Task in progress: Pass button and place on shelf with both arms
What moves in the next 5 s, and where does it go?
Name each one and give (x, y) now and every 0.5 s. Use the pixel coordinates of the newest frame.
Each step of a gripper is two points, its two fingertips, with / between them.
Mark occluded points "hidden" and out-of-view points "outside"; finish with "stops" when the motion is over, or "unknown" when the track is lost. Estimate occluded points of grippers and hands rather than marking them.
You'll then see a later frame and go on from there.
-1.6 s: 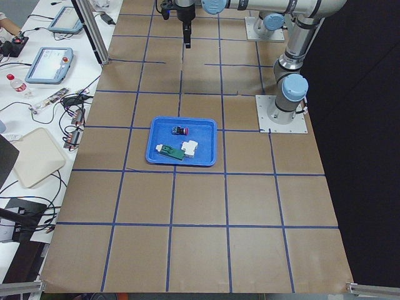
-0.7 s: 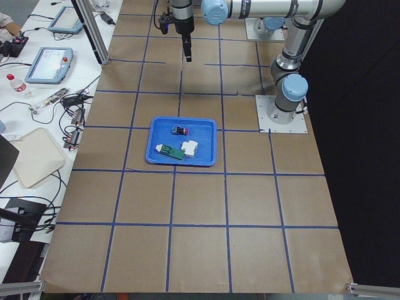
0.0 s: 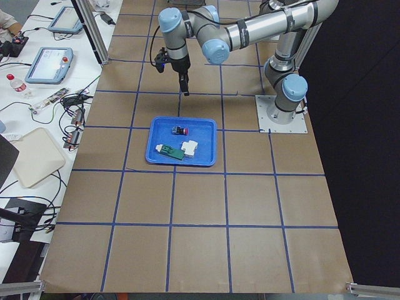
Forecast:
red-capped push button: (180, 131) (180, 131) (180, 131) (180, 131) (180, 131) (179, 130) (175, 114) (171, 94) (172, 60) (173, 27) (177, 9)
robot's left gripper: (186, 112)/(187, 99) (182, 129)/(184, 115) (183, 134)/(185, 120) (186, 139)/(188, 126) (188, 138)/(189, 129) (186, 135)/(187, 129) (178, 120)/(181, 114) (174, 89)/(179, 86) (174, 65)/(180, 63) (175, 33)/(182, 32) (181, 14)/(188, 13)

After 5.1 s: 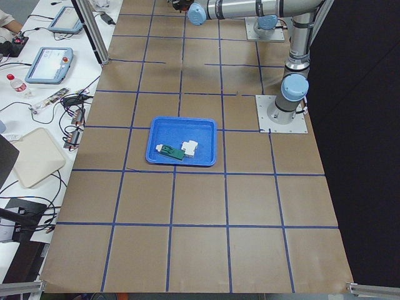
robot's left gripper: (181, 13)/(188, 12) (179, 8)/(186, 8) (179, 7)/(186, 7) (179, 8)/(186, 7) (179, 7)/(186, 7) (179, 7)/(186, 7) (179, 7)/(186, 7) (179, 8)/(186, 7) (175, 9)/(188, 8) (173, 18)/(189, 16) (170, 40)/(185, 35)

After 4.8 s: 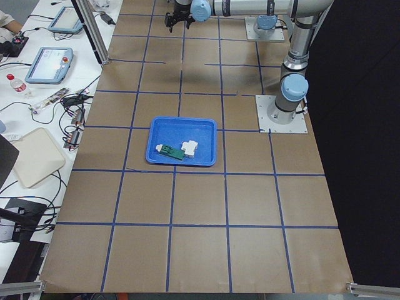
robot's left gripper: (172, 31)/(188, 28) (169, 51)/(183, 44) (174, 55)/(185, 45) (178, 57)/(187, 46) (182, 57)/(189, 46) (186, 57)/(190, 45) (187, 57)/(189, 44) stops

